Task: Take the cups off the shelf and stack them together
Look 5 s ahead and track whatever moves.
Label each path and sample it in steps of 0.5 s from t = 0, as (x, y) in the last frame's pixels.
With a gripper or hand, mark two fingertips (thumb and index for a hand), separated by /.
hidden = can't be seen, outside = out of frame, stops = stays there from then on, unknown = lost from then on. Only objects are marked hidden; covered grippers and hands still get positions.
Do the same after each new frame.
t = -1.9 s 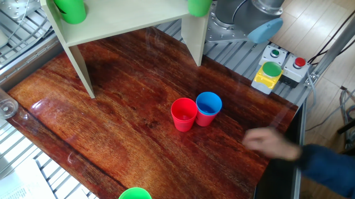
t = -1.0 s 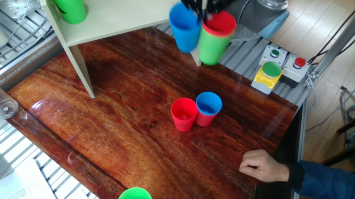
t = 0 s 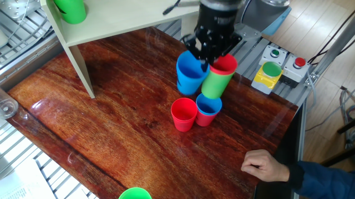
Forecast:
blue plastic cup: (192, 73) (191, 80) (193, 85) (194, 88) (194, 90) (194, 90) (194, 88) (194, 85) (194, 89) (191, 93) (192, 95)
green plastic cup: (219, 78) (216, 84) (216, 89) (217, 92) (216, 93) (216, 93) (216, 92) (216, 88) (216, 92) (213, 96) (213, 96)
red plastic cup: (220, 74) (217, 80) (218, 85) (218, 88) (217, 90) (217, 90) (217, 88) (218, 85) (217, 89) (214, 92) (214, 92)
human hand: (242, 169)/(242, 166) (242, 169)/(243, 166) (243, 169)/(243, 167) (243, 167)/(243, 164) (233, 157)/(229, 148) (188, 158)/(180, 136) (186, 149)/(182, 126) (187, 150)/(181, 127) (188, 151)/(181, 132) (188, 151)/(181, 134) (213, 166)/(207, 164)
gripper: (210, 66)/(210, 66) (208, 76)/(208, 76) (210, 80)/(209, 81) (210, 83)/(210, 83) (210, 84)/(209, 84) (210, 84)/(209, 84) (209, 82)/(208, 83) (210, 79)/(210, 79) (209, 84)/(209, 84) (206, 88)/(206, 88) (206, 88)/(206, 88)

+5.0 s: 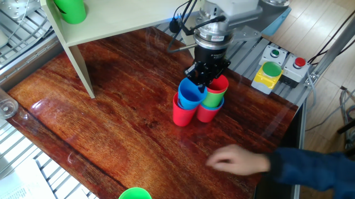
blue plastic cup: (192, 95) (189, 95) (183, 99) stops
green plastic cup: (213, 96) (211, 96) (208, 101) stops
red plastic cup: (214, 92) (212, 92) (209, 99) stops
human hand: (213, 166)/(207, 164) (226, 164)/(222, 162) (229, 163)/(225, 162) stops
gripper: (206, 88)/(206, 88) (203, 88)/(201, 89) (204, 87)/(195, 90) (206, 87)/(196, 91) (205, 72)/(196, 75) (190, 34)/(190, 34) (195, 41)/(194, 40) (189, 44)/(189, 44) (183, 30)/(179, 30) (173, 23)/(172, 23) (178, 30)/(178, 30)

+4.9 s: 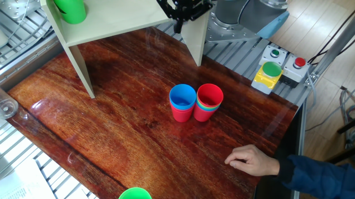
gripper: (178, 28)/(178, 28) (174, 27)/(174, 27) outside outside outside outside outside outside outside outside outside

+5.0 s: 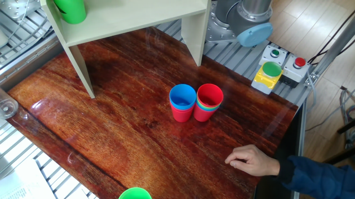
green cup with black mark: (70, 5) (74, 3) (88, 0) (115, 2) (131, 8) (131, 4) (114, 1) (121, 0) (131, 3) (129, 2) (124, 0)

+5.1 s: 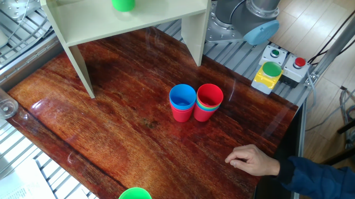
green cup with black mark: (123, 0) (139, 8) (156, 16) (162, 18) (164, 21) (171, 33) (179, 54) (183, 70) (182, 83) (182, 95) (182, 96)
gripper: outside outside (178, 8)/(177, 8) (178, 7)/(177, 7) (181, 10)/(181, 10) (191, 24)/(190, 24) (196, 47)/(196, 47) (199, 67)/(198, 67) (197, 79)/(196, 79) (199, 83)/(182, 82) (193, 62)/(193, 61)

